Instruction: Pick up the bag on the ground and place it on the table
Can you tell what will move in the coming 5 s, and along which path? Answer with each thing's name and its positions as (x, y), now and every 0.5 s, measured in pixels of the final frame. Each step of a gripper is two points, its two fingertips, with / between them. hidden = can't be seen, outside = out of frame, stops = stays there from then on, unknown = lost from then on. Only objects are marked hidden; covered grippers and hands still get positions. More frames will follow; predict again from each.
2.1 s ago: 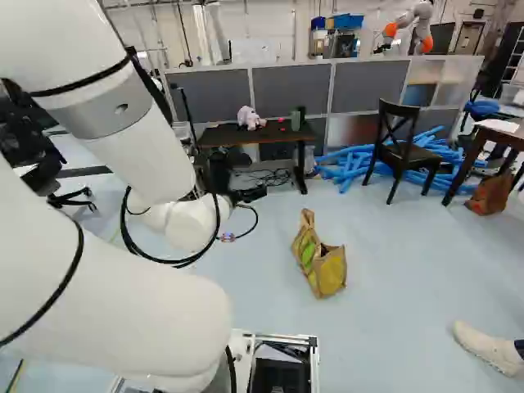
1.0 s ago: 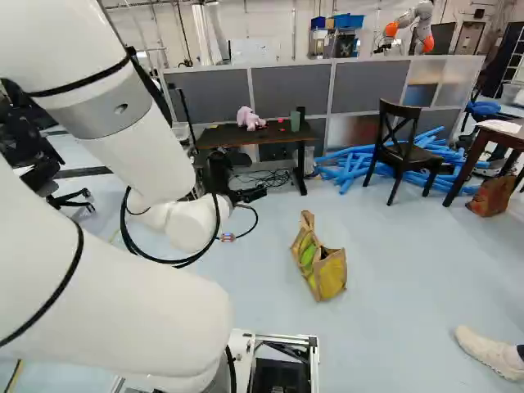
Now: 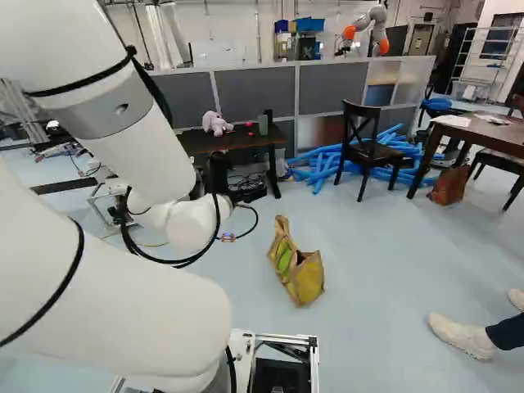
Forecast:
tan tote bag with yellow print: (297, 268) (291, 273) (278, 278) (267, 284) (264, 288) stops
black two-finger gripper: (215, 156)/(224, 156) (215, 156)/(224, 156) (215, 156)/(224, 156) (215, 156)/(224, 156) (216, 154)/(226, 154) (218, 151)/(229, 151) (221, 147)/(232, 147) (224, 152)/(236, 152) (226, 161)/(239, 160) (227, 173)/(242, 172) (227, 187)/(244, 185)

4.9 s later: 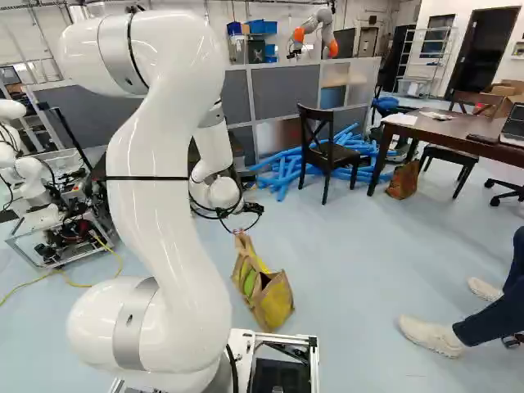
black two-finger gripper: (227, 183)/(243, 182) (227, 199)/(245, 196) (227, 213)/(246, 210) (229, 227)/(248, 223) (231, 237)/(250, 232) (233, 245)/(252, 240) (235, 253)/(253, 248) (237, 260)/(255, 255) (239, 267)/(257, 262) (240, 273)/(258, 268) (241, 278)/(259, 273)

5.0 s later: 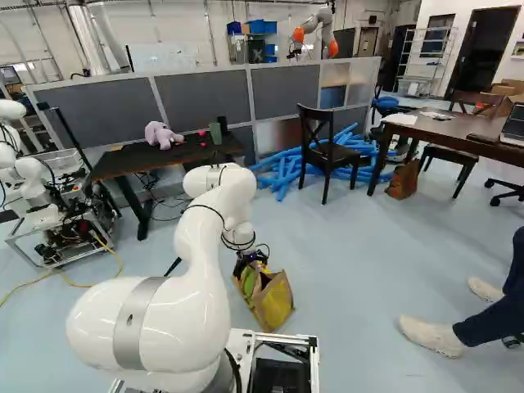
tan tote bag with yellow print: (264, 290) (263, 293) (260, 294) (260, 293) (258, 291) (256, 288) (254, 288) (251, 289) (248, 292) (246, 296) (246, 291)
black two-finger gripper: (241, 278)/(259, 273) (245, 281)/(255, 278) (248, 280)/(252, 278) (248, 278)/(252, 277) (247, 274)/(251, 273) (246, 269)/(250, 268) (242, 269)/(246, 267) (238, 269)/(242, 267) (234, 272)/(239, 270) (232, 275)/(236, 273) (231, 268)/(235, 266)

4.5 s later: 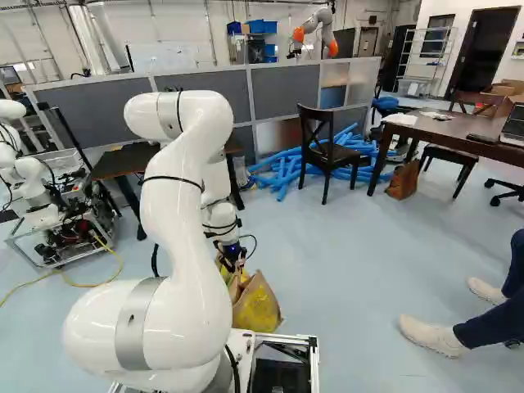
tan tote bag with yellow print: (246, 296) (246, 291) (245, 287) (244, 283) (243, 279) (242, 275) (241, 271) (240, 266) (239, 261) (238, 255) (237, 248)
black two-finger gripper: (232, 275)/(236, 273) (231, 268)/(235, 266) (231, 261)/(235, 260) (230, 255)/(234, 253) (228, 249)/(233, 247) (227, 243)/(232, 241) (225, 237)/(230, 235) (224, 231)/(229, 229) (222, 224)/(227, 222) (220, 216)/(226, 214) (217, 208)/(224, 206)

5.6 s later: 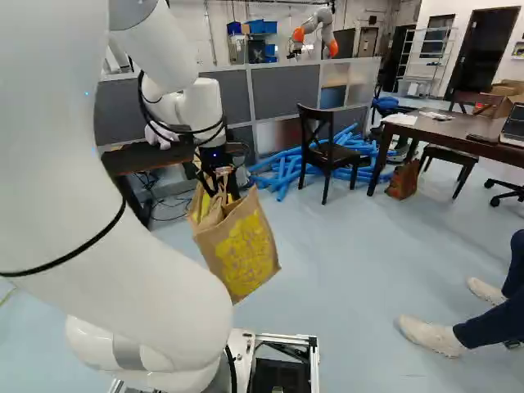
tan tote bag with yellow print: (235, 240) (233, 233) (232, 225) (230, 217) (228, 211) stops
black two-finger gripper: (215, 197)/(221, 196) (211, 188)/(219, 187) (209, 178)/(217, 177) (207, 169)/(215, 167) (205, 162)/(214, 160) (204, 157)/(213, 156) stops

